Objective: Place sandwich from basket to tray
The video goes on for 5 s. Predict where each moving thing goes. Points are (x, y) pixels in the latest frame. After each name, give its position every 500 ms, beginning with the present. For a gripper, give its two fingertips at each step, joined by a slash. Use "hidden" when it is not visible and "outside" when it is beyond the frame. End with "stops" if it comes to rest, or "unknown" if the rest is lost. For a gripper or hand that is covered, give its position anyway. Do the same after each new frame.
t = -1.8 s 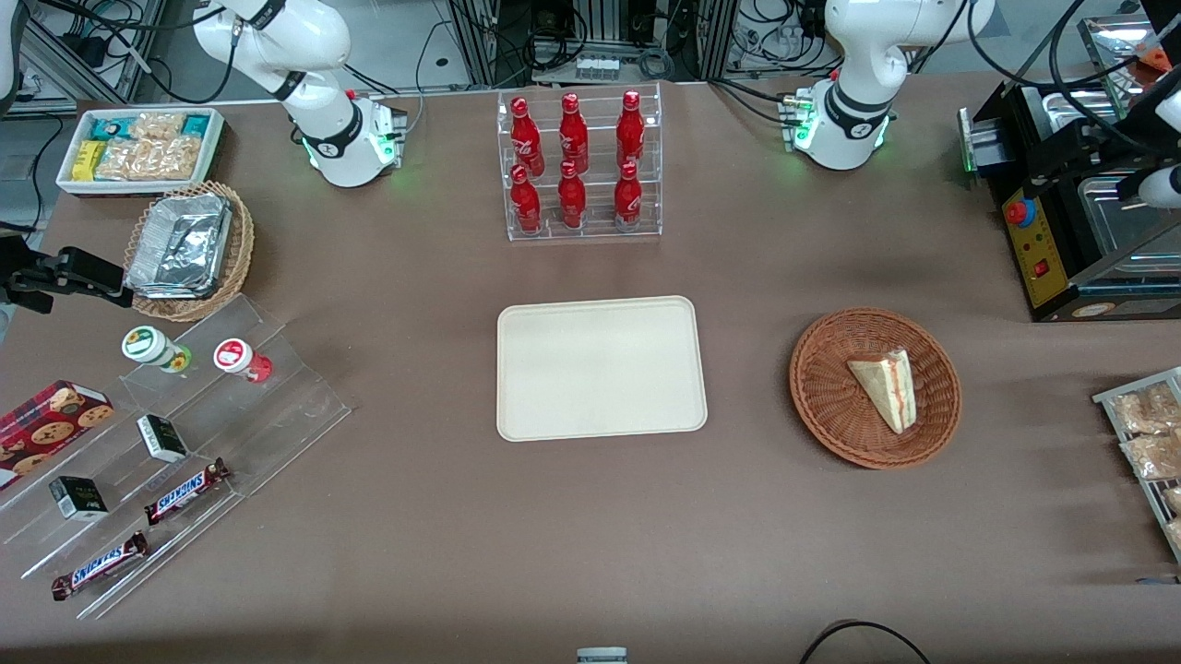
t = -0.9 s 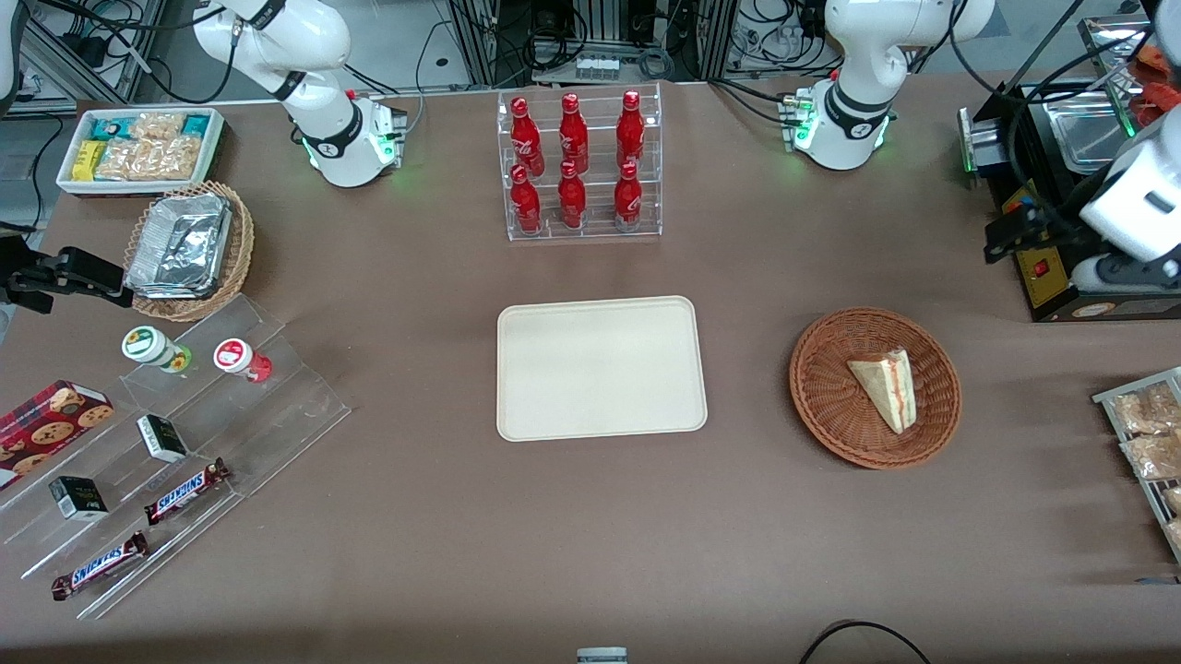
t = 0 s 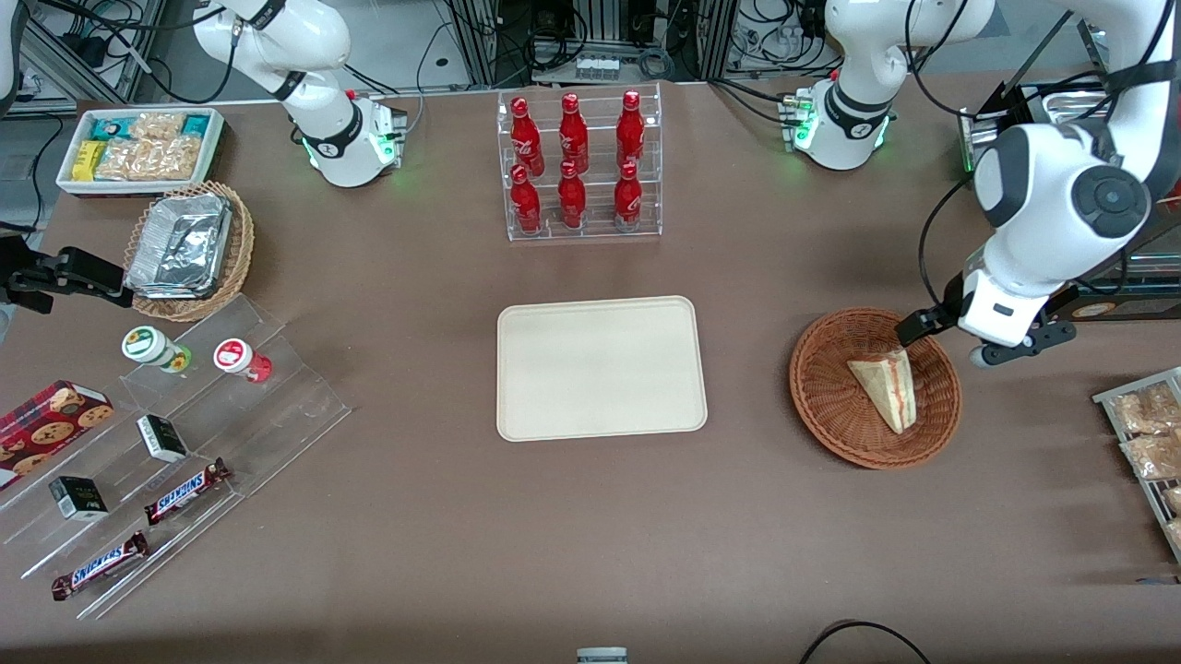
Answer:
triangular sandwich: (888, 389) (888, 389) (888, 389) (888, 389) (883, 389) (854, 374) (825, 359) (784, 349) (677, 374) (632, 374) (605, 374)
gripper: (905, 341)/(956, 323) (882, 369)/(928, 348) (873, 380)/(917, 359) (870, 382)/(910, 361) (879, 378)/(894, 371) (911, 357)/(920, 354) (885, 326)/(895, 322) (774, 317)/(784, 313) (666, 339)/(676, 337) (609, 348)/(618, 347) (601, 349)/(610, 349)

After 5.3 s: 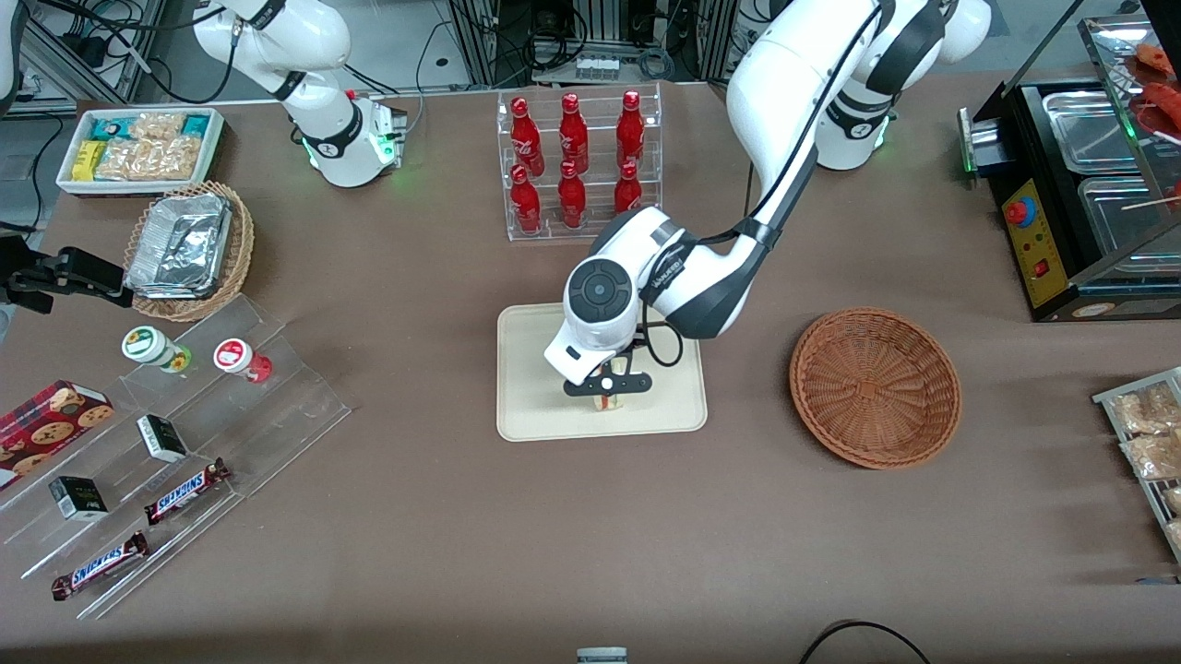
gripper: (603, 350)/(611, 350) (592, 347)/(600, 347) (585, 347)/(593, 347) (585, 347)/(599, 346) (567, 345)/(617, 341) (621, 325)/(681, 311) (743, 299)/(809, 282) (854, 283)/(925, 269) (922, 266)/(997, 256) (947, 244)/(1024, 240) (971, 222)/(1050, 221)

